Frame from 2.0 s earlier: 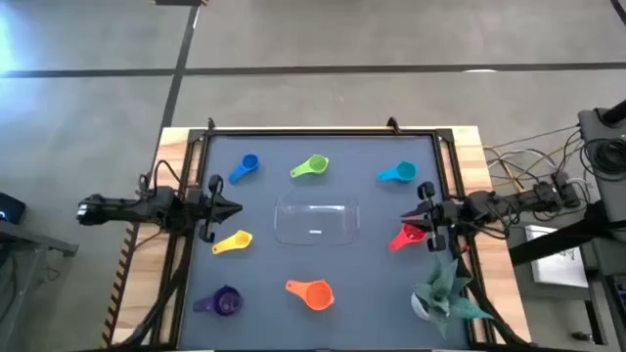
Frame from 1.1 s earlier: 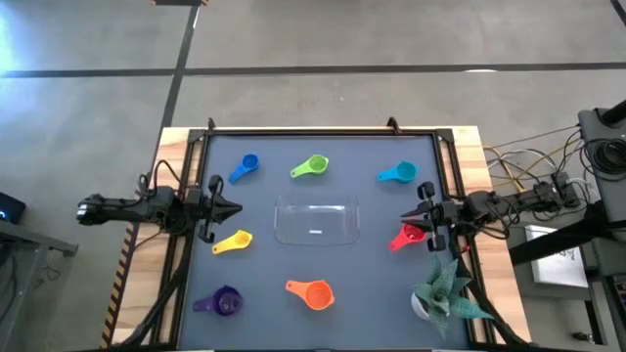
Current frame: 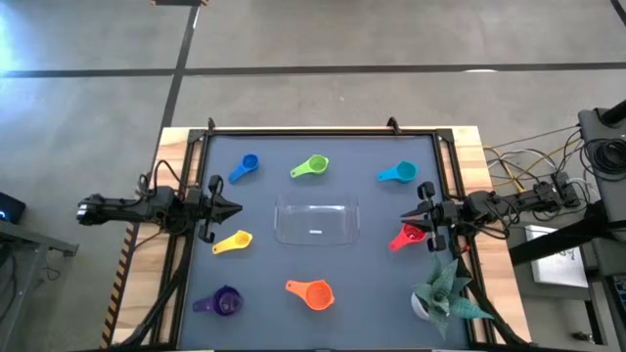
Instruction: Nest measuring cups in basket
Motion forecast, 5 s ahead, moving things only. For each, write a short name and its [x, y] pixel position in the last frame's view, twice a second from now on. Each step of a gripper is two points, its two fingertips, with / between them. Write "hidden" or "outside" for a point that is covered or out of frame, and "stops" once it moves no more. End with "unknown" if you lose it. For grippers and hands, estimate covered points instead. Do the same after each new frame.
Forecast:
robot's left gripper: [243, 208]/[243, 208] [242, 208]/[242, 208] [243, 208]/[243, 208] [242, 208]/[242, 208] [242, 208]/[242, 208] [243, 208]/[243, 208] [242, 208]/[242, 208] [242, 208]/[242, 208] [240, 204]/[240, 204] [253, 198]/[253, 198] [283, 241]/[283, 241]

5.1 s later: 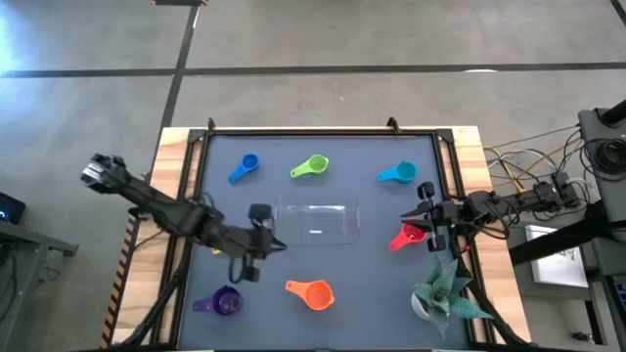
orange measuring cup: [312, 294] [312, 294] [312, 294] [311, 294] [313, 292] [315, 290] [322, 283] stops
robot's left gripper: [287, 248]/[286, 248] [304, 265]/[301, 280] [301, 272]/[297, 288] [302, 278]/[298, 294] [301, 282]/[298, 293] [299, 286]/[298, 290] [301, 275]/[299, 292] [310, 273]/[307, 293] [321, 279]/[319, 297] [322, 281]/[320, 297] [327, 285]/[325, 301]

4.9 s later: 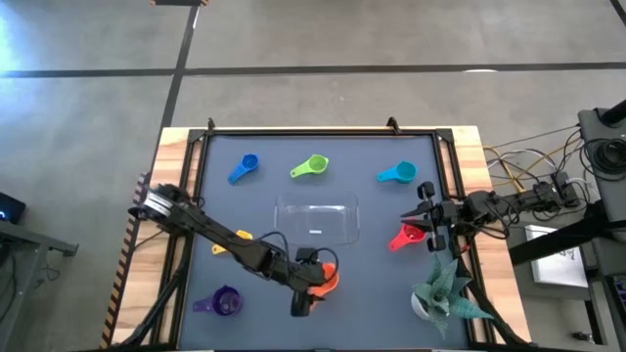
orange measuring cup: [323, 285] [322, 284] [308, 282] [275, 281] [231, 287] [217, 294] [219, 297] [227, 294] [241, 288] [276, 274] [294, 270]
purple measuring cup: [221, 302] [221, 302] [221, 302] [221, 302] [221, 302] [221, 302] [221, 302] [228, 298] [243, 291] [279, 277] [297, 272]
robot's left gripper: [326, 283]/[324, 299] [328, 287]/[326, 299] [325, 293]/[324, 293] [279, 290]/[279, 290] [229, 298]/[229, 298] [222, 305]/[222, 305] [227, 308]/[226, 318] [232, 302]/[232, 315] [243, 304]/[243, 304] [288, 291]/[288, 291] [300, 291]/[300, 291]

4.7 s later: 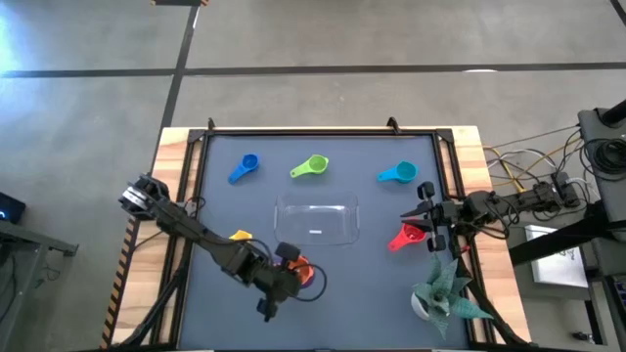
orange measuring cup: [291, 268] [295, 272] [298, 276] stops
red measuring cup: [410, 234] [410, 234] [410, 234] [410, 234] [410, 234] [410, 234] [410, 234] [410, 234] [409, 234] [390, 239] [359, 249]
robot's left gripper: [295, 287]/[295, 287] [300, 289]/[300, 290] [304, 283]/[300, 293] [282, 266]/[282, 267] [268, 241]/[268, 241] [256, 215]/[256, 215] stops
robot's right gripper: [400, 222]/[399, 219] [400, 222]/[399, 219] [400, 222]/[399, 219] [400, 222]/[399, 219] [409, 213]/[409, 210] [403, 196]/[404, 194] [411, 214]/[412, 212] [411, 234]/[413, 224] [413, 244]/[414, 234] [409, 238]/[409, 238] [389, 227]/[389, 227]

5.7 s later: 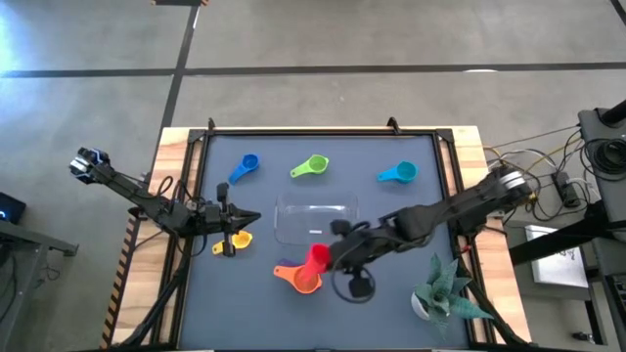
red measuring cup: [315, 262] [302, 279] stops
robot's right gripper: [327, 269]/[327, 269] [311, 286]/[311, 286] [312, 283]/[312, 281] [313, 277]/[311, 268] [311, 282]/[310, 278] [315, 280]/[315, 280] [313, 278]/[313, 278] [309, 272]/[309, 272] [319, 252]/[319, 252] [364, 188]/[364, 188] [389, 184]/[391, 181]

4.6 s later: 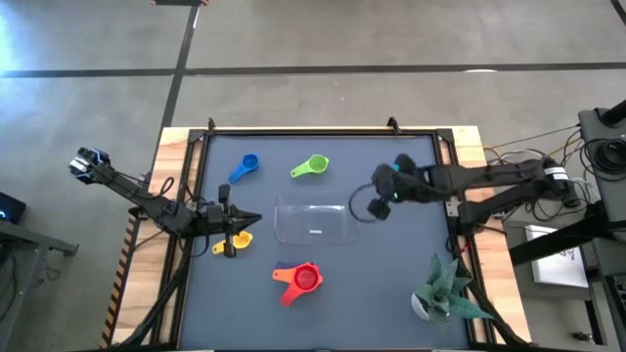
teal measuring cup: [399, 173] [399, 173] [398, 173] [396, 174] [396, 168] [397, 171] [397, 171] [396, 164] [396, 165] [391, 165] [381, 164]
robot's right gripper: [373, 183]/[373, 183] [390, 184]/[393, 179] [398, 189]/[404, 179] [397, 185]/[402, 178] [396, 178]/[399, 174] [396, 172]/[401, 165] [400, 174]/[403, 168] [398, 164]/[399, 162] [398, 164]/[403, 154] [400, 162]/[402, 158] [396, 160]/[396, 160]

